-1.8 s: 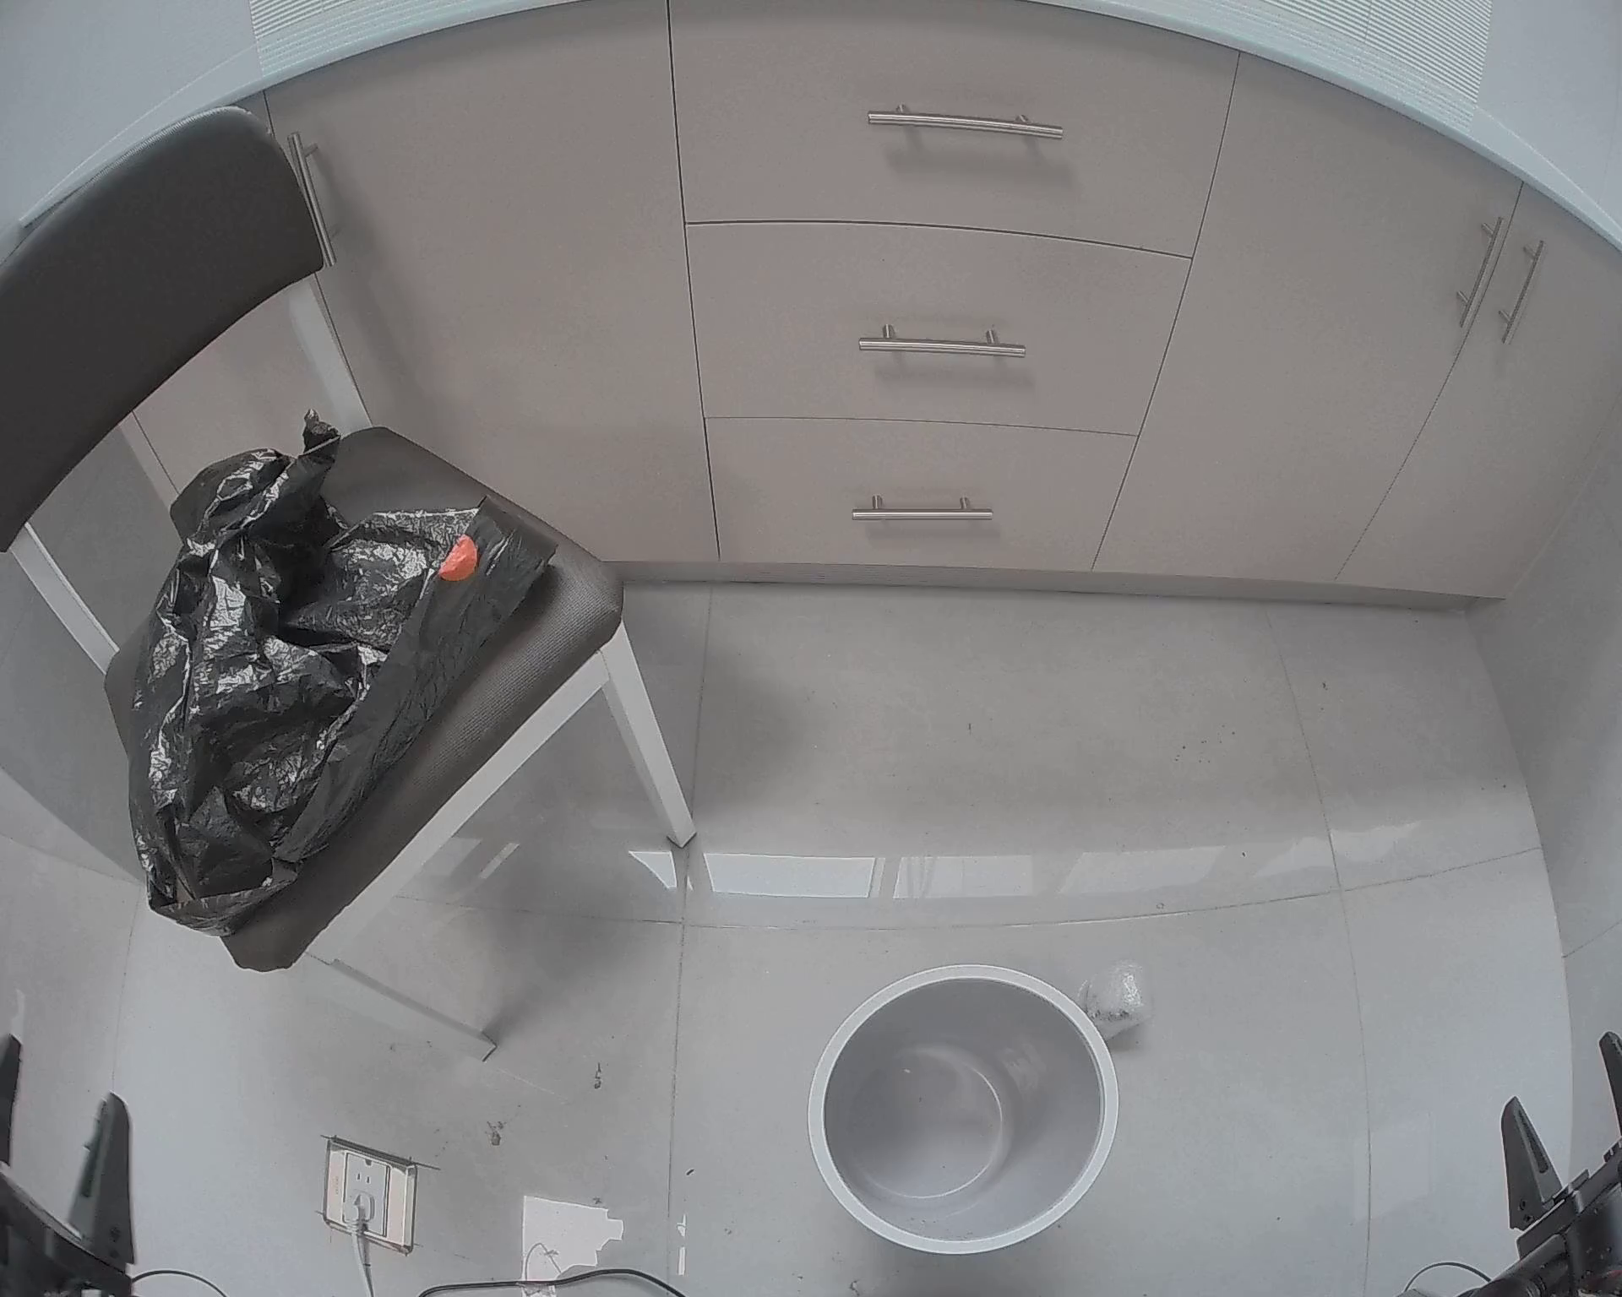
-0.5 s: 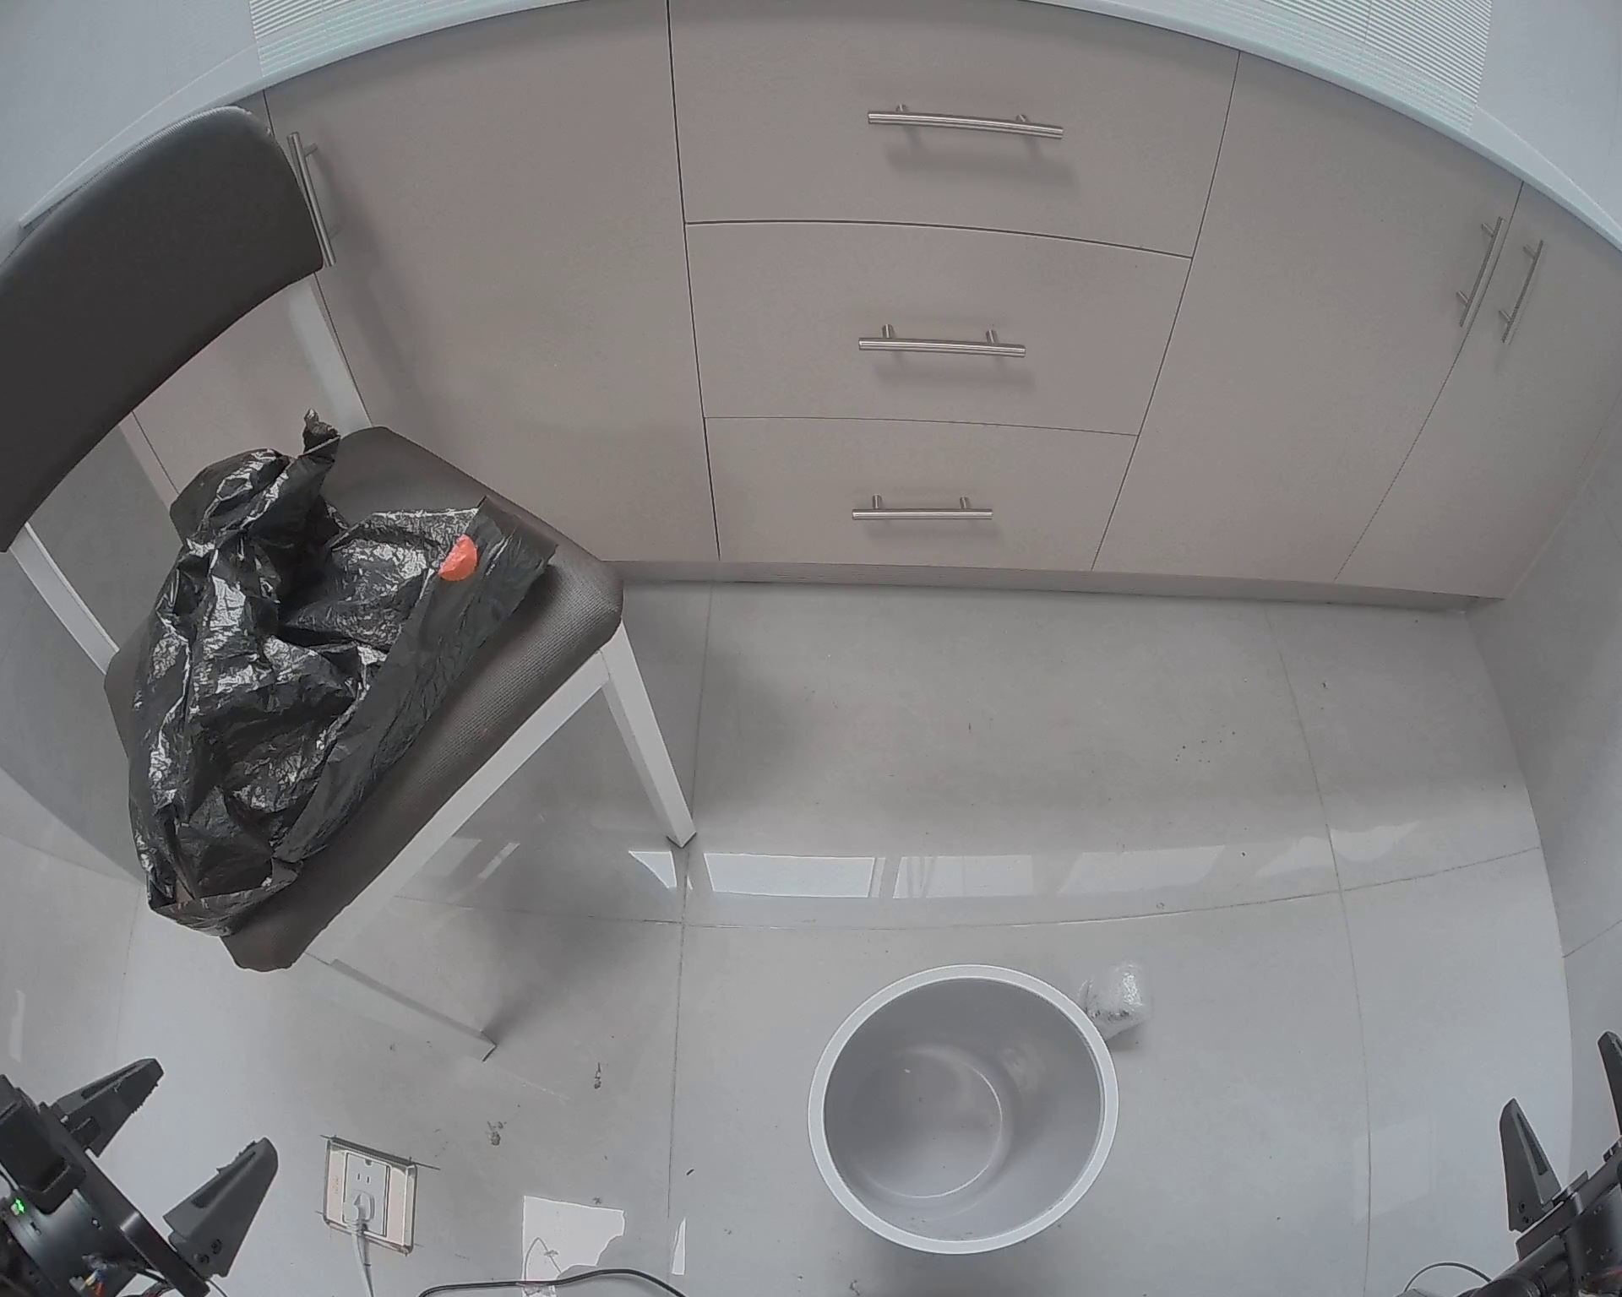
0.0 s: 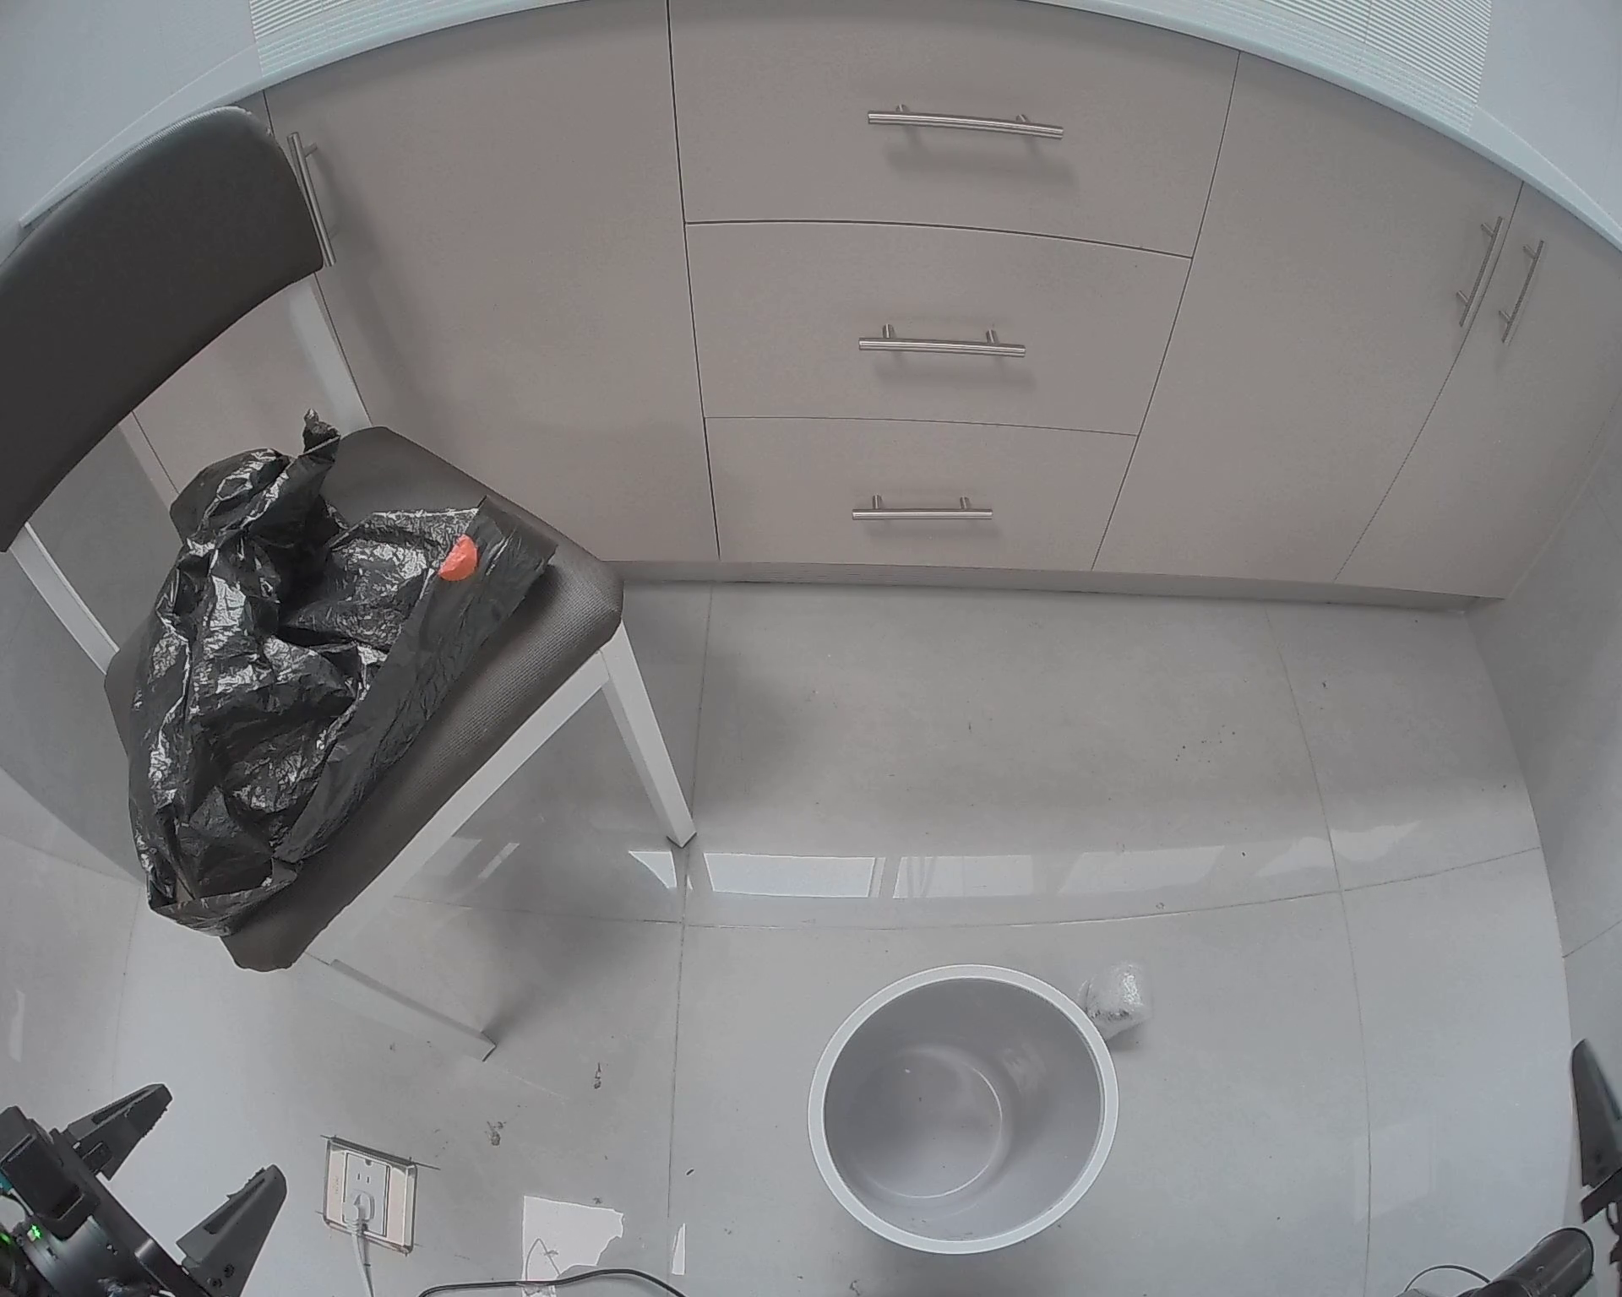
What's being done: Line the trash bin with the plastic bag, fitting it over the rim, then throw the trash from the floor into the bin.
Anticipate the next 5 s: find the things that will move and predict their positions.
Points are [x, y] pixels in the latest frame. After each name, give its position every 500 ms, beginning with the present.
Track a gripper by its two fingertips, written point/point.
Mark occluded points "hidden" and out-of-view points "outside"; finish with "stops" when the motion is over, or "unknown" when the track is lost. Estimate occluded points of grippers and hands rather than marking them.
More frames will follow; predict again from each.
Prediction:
robot's left gripper: [165, 1095]/[273, 1173] [137, 1062]/[241, 1141] [179, 889]/[302, 946] [402, 722]/[556, 788] [482, 562]/[637, 633] [418, 543]/[556, 624] [414, 500]/[545, 573] [412, 497]/[538, 565] [417, 506]/[539, 575] [394, 489]/[515, 551] [399, 471]/[519, 530]
robot's right gripper: [1582, 1043]/outside outside outside [1593, 528]/[1614, 579] [1607, 527]/outside [1609, 522]/outside outside stops

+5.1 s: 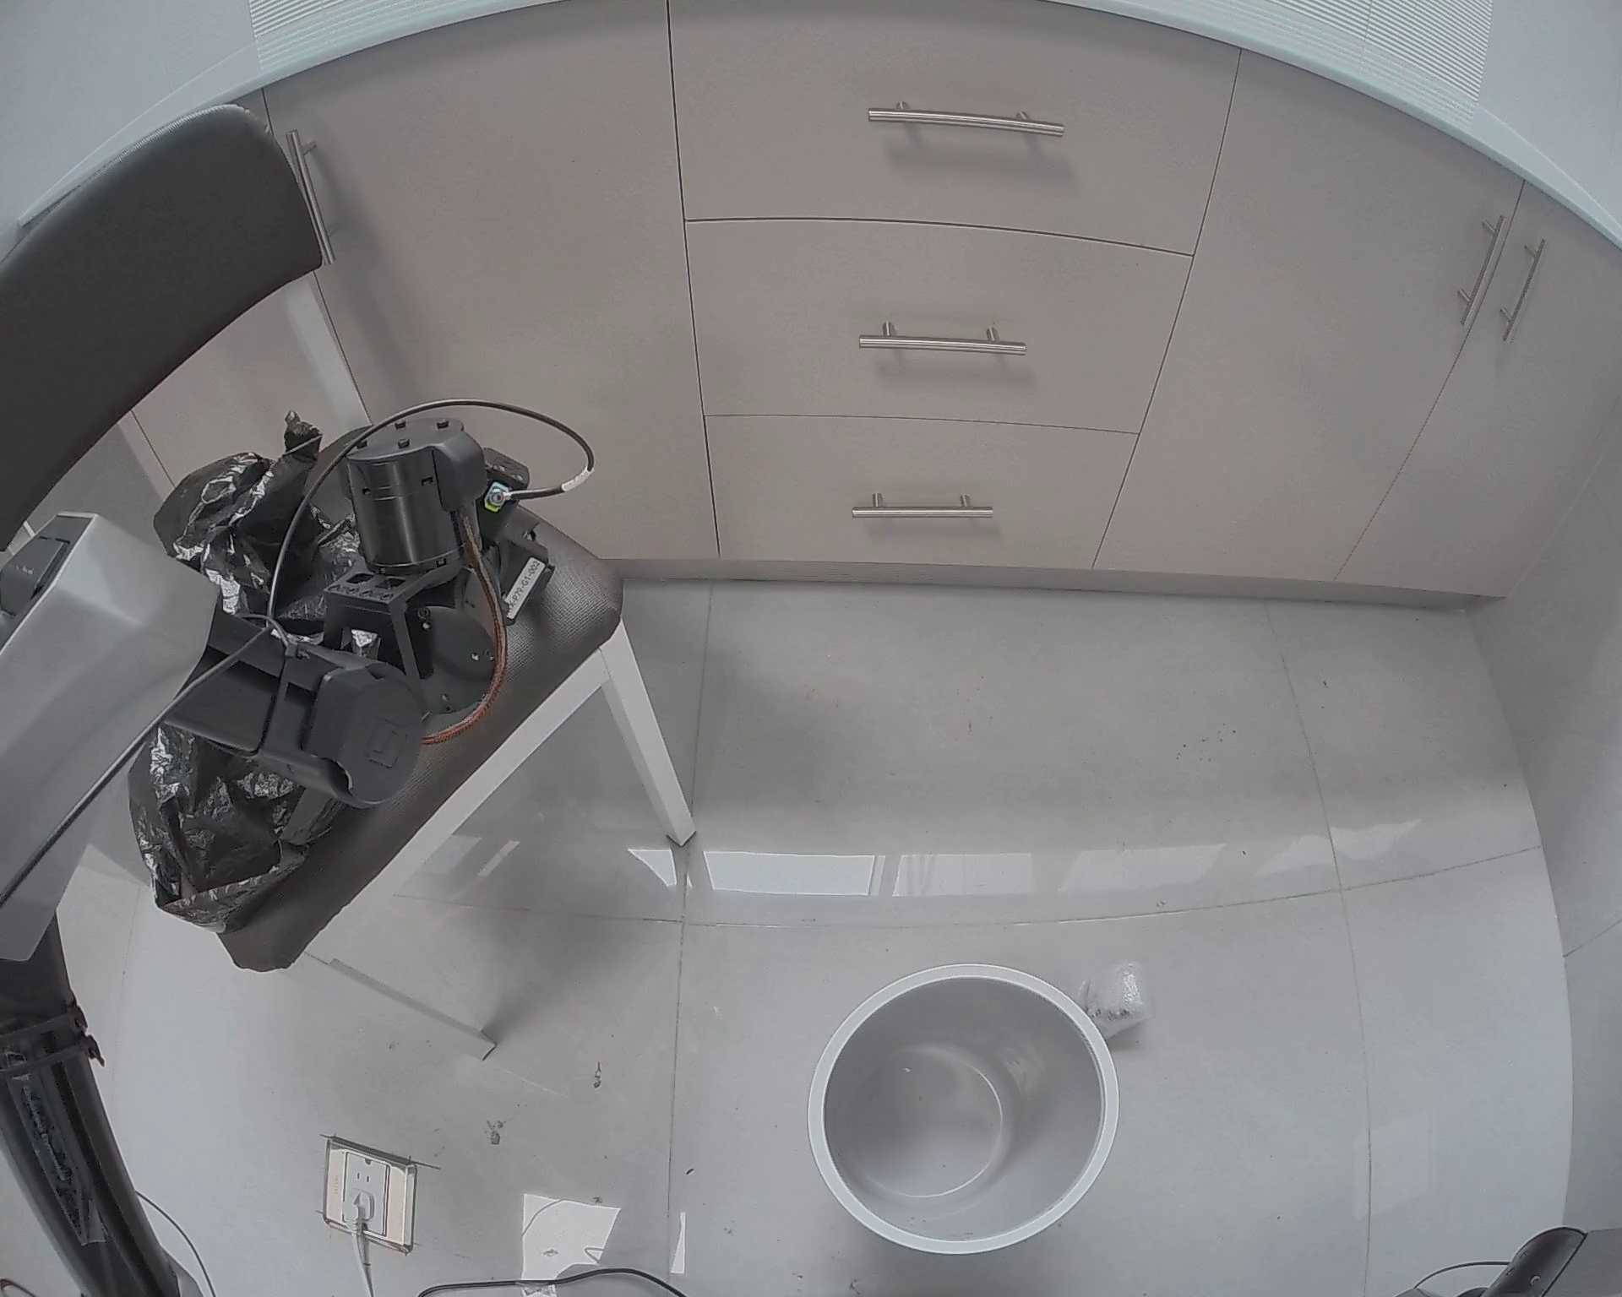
black plastic bag: [297, 661] [281, 669] [300, 634] [349, 611] [524, 662] [781, 793] [857, 671] [717, 572] [702, 604] [799, 687] [870, 678]
robot's left gripper: [400, 473]/[518, 532] [434, 502]/[445, 507] [423, 478]/[429, 481] [480, 401]/[487, 400] [543, 452]/[551, 445] [711, 514]/[719, 503] [673, 377]/[677, 365] [568, 286]/[571, 274] [683, 339]/[691, 328] [853, 412]/[864, 400] [847, 410]/[858, 398]
robot's right gripper: outside outside outside outside [1611, 551]/[1613, 590] [1405, 720]/[1453, 722] [1106, 964]/[1201, 887] [815, 1130]/[949, 1021] [743, 1101]/[888, 1026] [757, 1047]/[907, 999] [802, 984]/[932, 949]

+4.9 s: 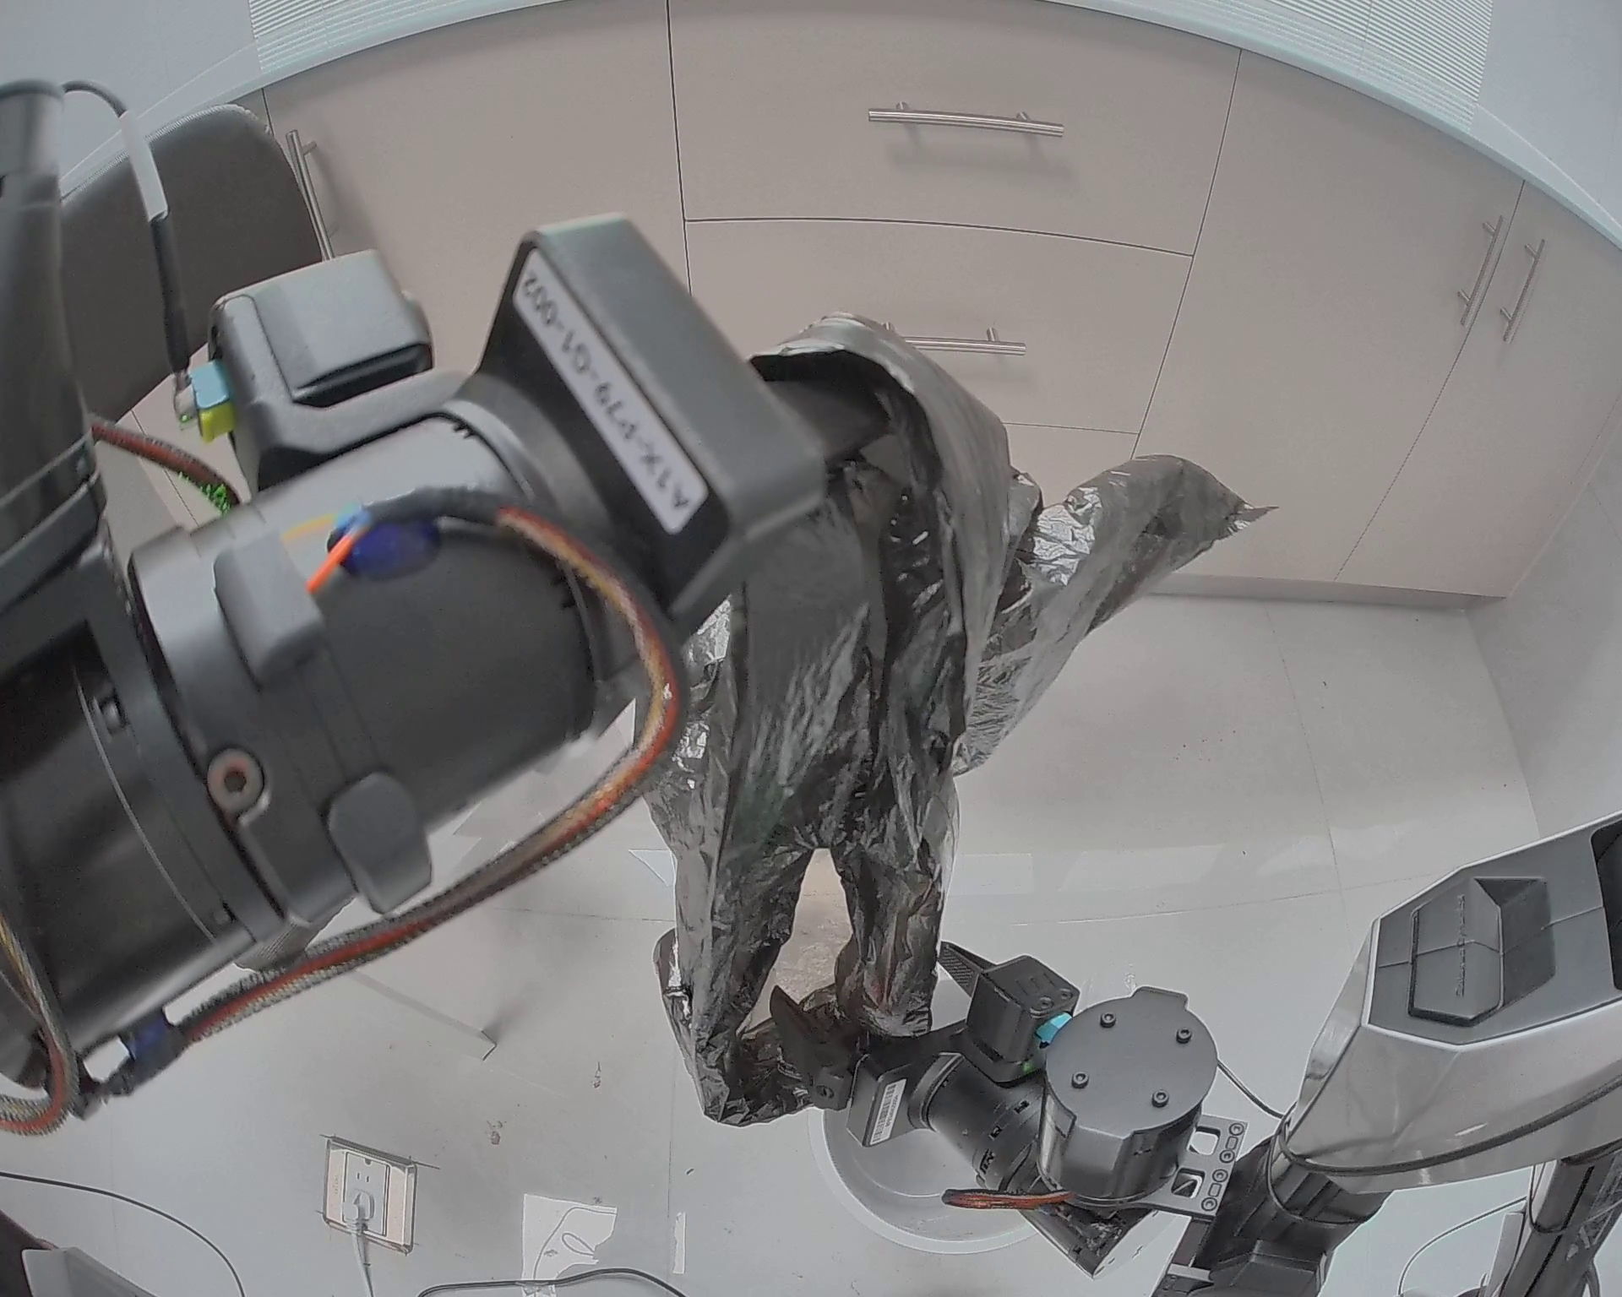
black plastic bag: [864, 679] [893, 677] [909, 743] [952, 899] [984, 1010] [995, 1072] [984, 1108] [945, 1107] [924, 1110] [928, 1112] [933, 1125]
robot's left gripper: [850, 412]/[860, 400] [850, 429]/[860, 418] [854, 729]/[863, 724] [779, 940]/[786, 938] [813, 1117]/[819, 1118] [821, 1143]/[828, 1145] [812, 1152]/[818, 1153] [794, 1098]/[799, 1098] [787, 1099]/[793, 1098] [816, 1080]/[821, 1079] [817, 1114]/[821, 1114]
robot's right gripper: [788, 990]/[941, 948] [875, 958]/[881, 957] [1001, 902]/[1008, 899] [1124, 972]/[1131, 968] [1162, 1004]/[1169, 998] [1130, 1102]/[1137, 1095] [1055, 1202]/[1061, 1195] [1027, 1173]/[1032, 1167] [1020, 1131]/[1025, 1126] [1022, 1111]/[1027, 1107] [1025, 1086]/[1029, 1082]

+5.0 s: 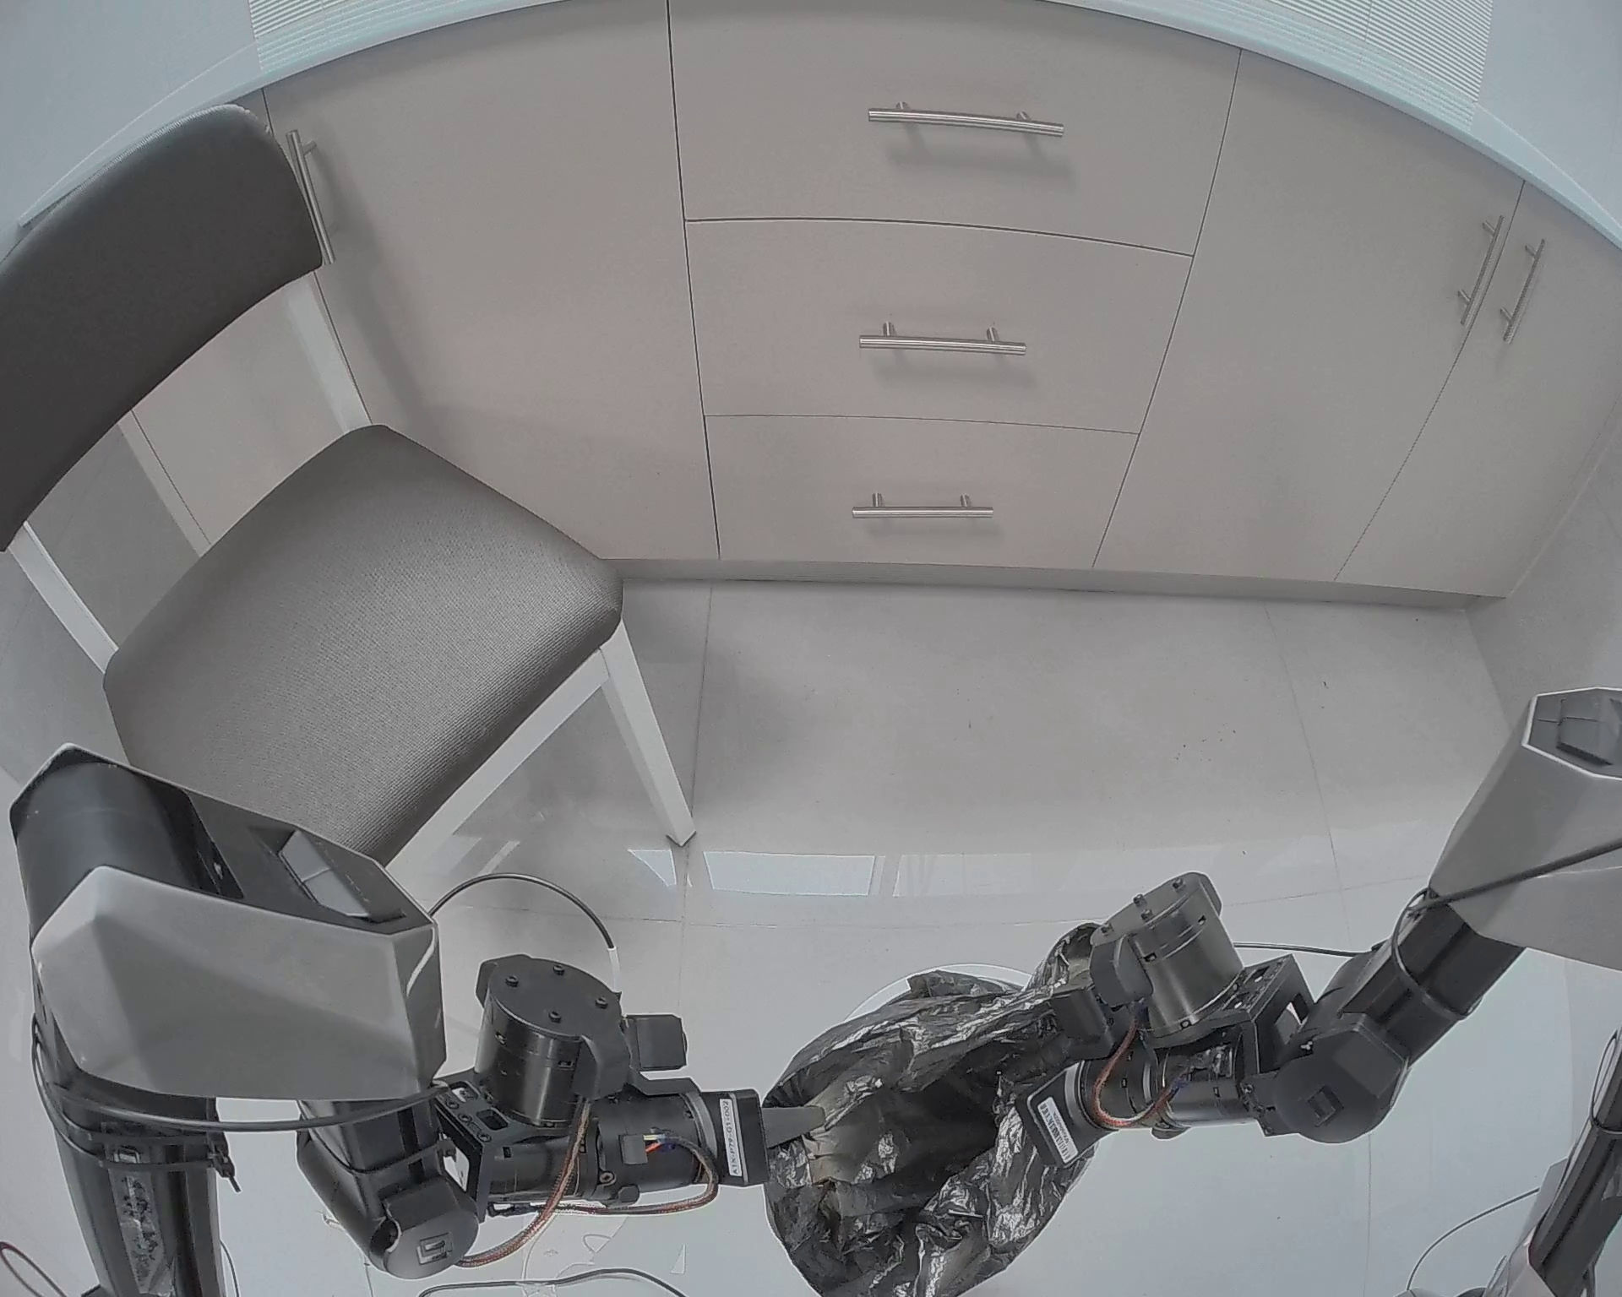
black plastic bag: [933, 1125] [938, 1127] [942, 1136] [947, 1144] [952, 1141] [957, 1138] stops
robot's right gripper: [1025, 1086]/[1029, 1082] [1039, 1074]/[1044, 1071] [1062, 1082]/[1066, 1079] [1070, 1112]/[1074, 1109] [1083, 1093]/[1086, 1090] [1109, 1084]/[1113, 1081] [1123, 1087]/[1126, 1083] [1125, 1084]/[1129, 1080] [1118, 1095]/[1155, 1054] [1092, 1134]/[1170, 1039] [1146, 1149]/[1224, 1051]

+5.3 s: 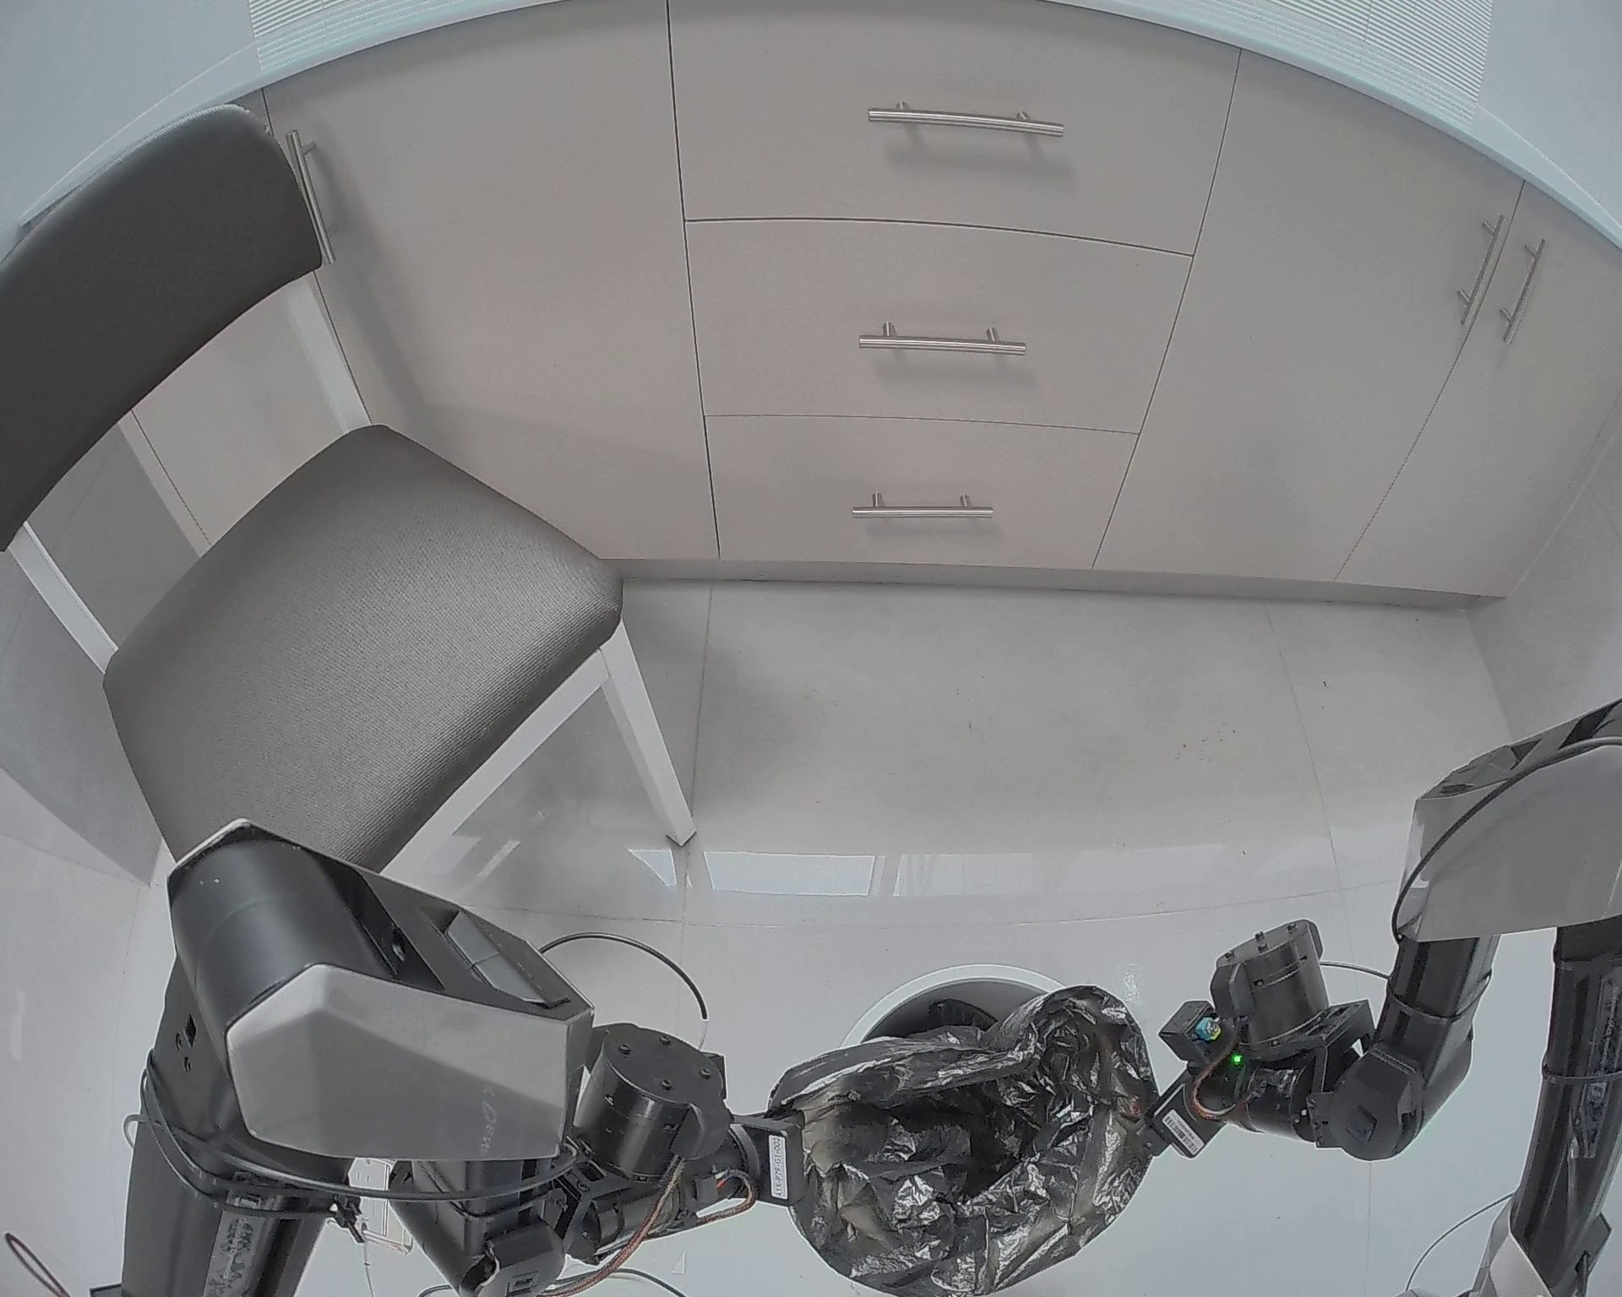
black plastic bag: [966, 1145] [968, 1145] [967, 1146] [966, 1148] [962, 1142] [958, 1137] [956, 1130] [961, 1118] [968, 1106] stops
robot's left gripper: [795, 1115]/[800, 1116] [796, 1116]/[801, 1116] [795, 1118]/[800, 1119] [791, 1108]/[797, 1109] [783, 1088]/[788, 1089] [782, 1088]/[788, 1088] [779, 1084]/[785, 1084] [776, 1083]/[782, 1084] [784, 1075]/[790, 1075] [788, 1040]/[794, 1040] [791, 1023]/[797, 1023]
robot's right gripper: [1133, 1114]/[1216, 1022] [1142, 1125]/[1225, 1036] [1184, 1165]/[1264, 1072] [1138, 1109]/[1226, 1013] [1031, 1114]/[1118, 1008] [994, 1086]/[1081, 986] [975, 1023]/[1076, 942] [997, 969]/[1102, 897] [1000, 954]/[1107, 886] [1018, 944]/[1123, 879] [1024, 948]/[1127, 885]

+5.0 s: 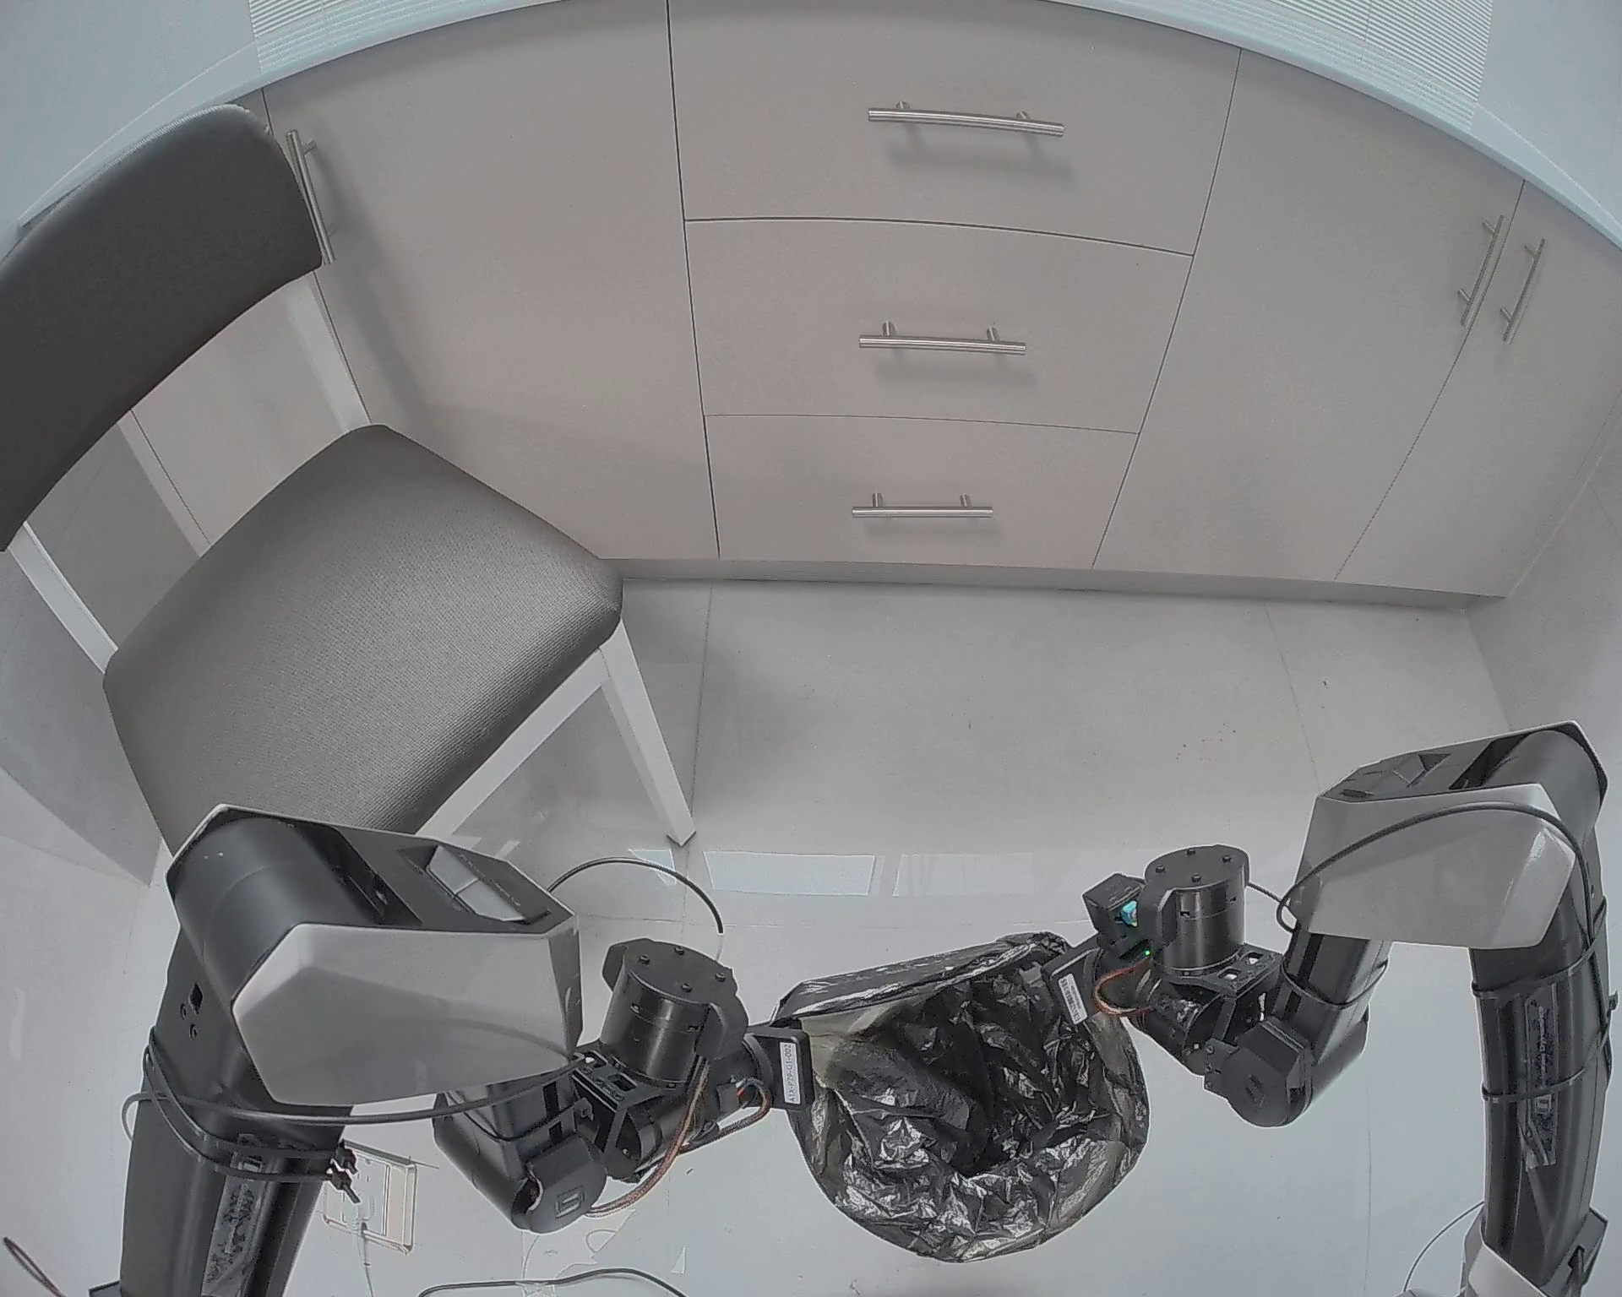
robot's left gripper: [791, 1023]/[797, 1023] [789, 1000]/[798, 1000] [728, 992]/[845, 997] [702, 992]/[818, 994] [696, 999]/[812, 998] stops
robot's right gripper: [1024, 948]/[1127, 885] [1023, 936]/[1126, 876] [1025, 934]/[1128, 874] [1025, 928]/[1128, 870] [1030, 929]/[1133, 873] [1038, 933]/[1137, 881] [1036, 944]/[1133, 892] [1047, 956]/[1143, 902] [1053, 1001]/[1145, 931] [1096, 1000]/[1181, 925] [1102, 1034]/[1182, 954]

